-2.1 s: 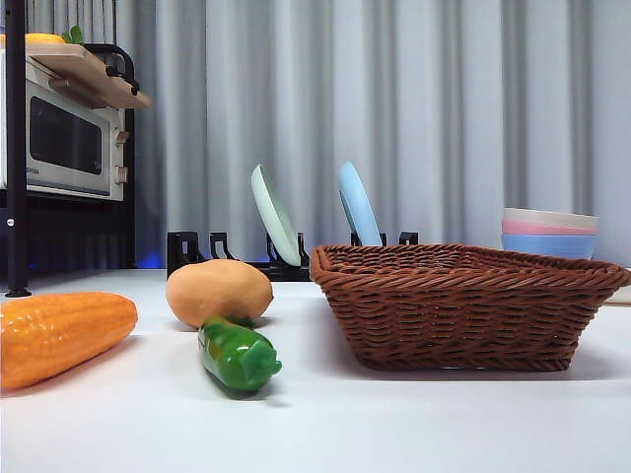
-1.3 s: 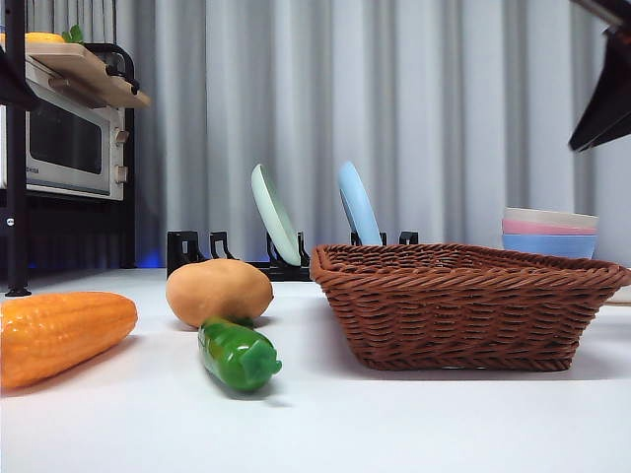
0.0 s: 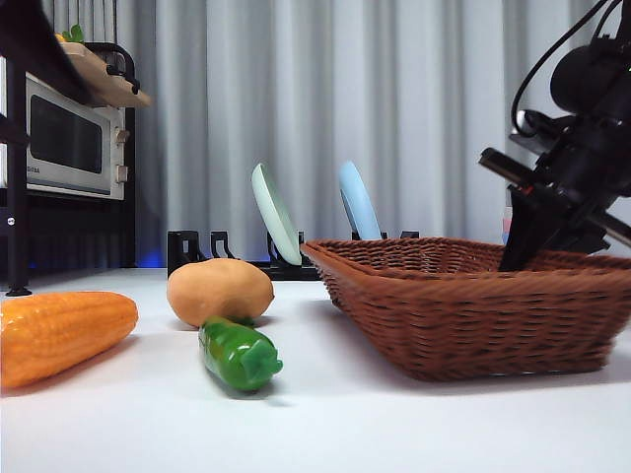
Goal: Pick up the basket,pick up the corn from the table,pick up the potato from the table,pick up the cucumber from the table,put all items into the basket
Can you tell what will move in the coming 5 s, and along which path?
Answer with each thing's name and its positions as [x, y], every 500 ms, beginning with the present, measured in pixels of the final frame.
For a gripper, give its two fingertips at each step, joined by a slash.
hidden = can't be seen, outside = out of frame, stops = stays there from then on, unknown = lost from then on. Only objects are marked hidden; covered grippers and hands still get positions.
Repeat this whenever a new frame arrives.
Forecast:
brown wicker basket: [475, 306] [513, 228] [540, 203] [538, 202] [504, 177] [474, 157] [473, 155] [475, 152] [485, 155] [491, 157] [491, 158]
tan potato: [219, 294] [219, 294] [219, 293] [229, 271] [299, 28] [441, 27] [463, 108] [490, 120] [531, 115] [538, 118] [539, 118]
green cucumber: [237, 353] [237, 353] [235, 353] [190, 349] [195, 350] stops
left gripper: [95, 102]/[28, 142] [214, 203]/[175, 204] [241, 274]/[212, 269] [248, 301]/[221, 285] [336, 33]/[263, 38] [501, 22]/[398, 39] [517, 121]/[403, 121] [527, 123]/[396, 123] outside [157, 192]/[59, 198] [120, 328]/[37, 324]
right gripper: [501, 275]/[513, 279] [541, 186]/[553, 191] [583, 159]/[595, 165] [580, 158]/[592, 164] [537, 140]/[549, 146] [507, 125]/[519, 132] [516, 122]/[528, 129] [522, 120]/[534, 126] [528, 119]/[540, 125] [534, 121]/[546, 127] [534, 121]/[546, 127]

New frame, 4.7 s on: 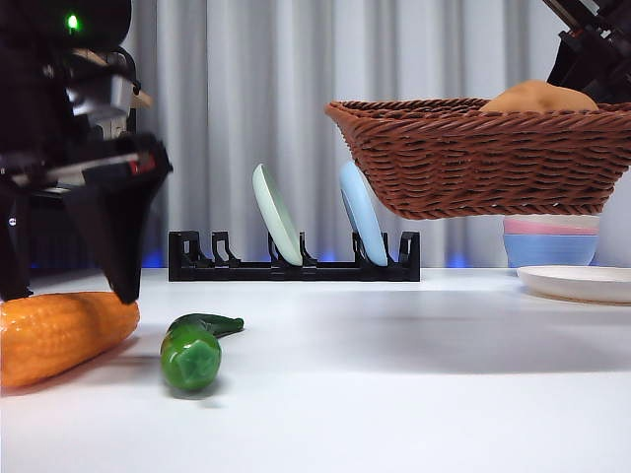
brown wicker basket: [491, 158] [491, 158] [479, 165] [455, 175] [441, 181] [461, 182] [475, 184] [476, 186] [474, 185] [439, 183] [400, 229]
tan potato: [539, 118] [539, 118] [523, 124] [499, 130] [486, 134] [504, 141] [519, 144] [521, 144] [519, 144] [483, 135] [437, 186]
orange corn cob: [55, 336] [64, 329] [151, 3] [274, 73] [360, 140] [396, 171] [415, 175] [416, 174] [414, 174] [372, 165] [337, 210]
green cucumber: [195, 350] [195, 350] [195, 350] [195, 350] [195, 350] [195, 350] [195, 350] [168, 313] hidden [358, 93] hidden
left gripper: [129, 303]/[22, 311] [111, 350]/[49, 335] outside outside [342, 71]/[289, 70] [238, 88]/[154, 92] [227, 265]/[106, 272] [193, 320]/[124, 313] outside [360, 104]/[325, 106] outside
right gripper: [534, 121]/[546, 127] [534, 121]/[546, 127] [519, 124]/[530, 130] [494, 129]/[506, 135] [480, 133]/[492, 138] [499, 140]/[510, 146] [513, 145]/[524, 150] [514, 145]/[525, 151] [512, 145]/[524, 151] [478, 133]/[489, 139] [450, 183]/[461, 188]

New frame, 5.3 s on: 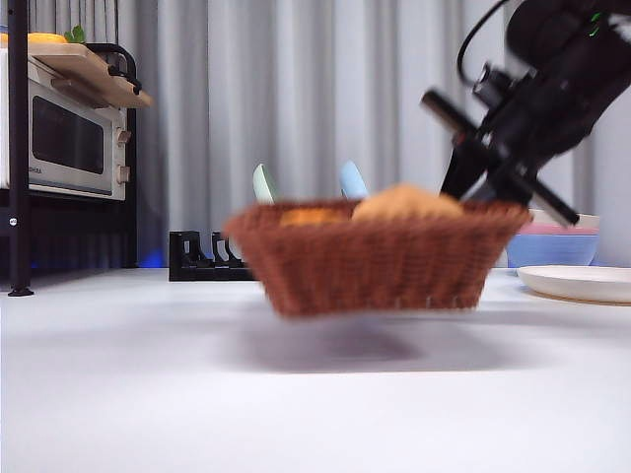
brown wicker basket: [377, 256] [365, 305] stops
tan potato: [408, 217] [397, 270] stops
orange corn cob: [315, 236] [315, 291] stops
right gripper: [433, 213]/[444, 219] [424, 220]/[455, 238] [458, 95]/[501, 122] [559, 9]/[565, 14] [600, 2]/[605, 6] stops

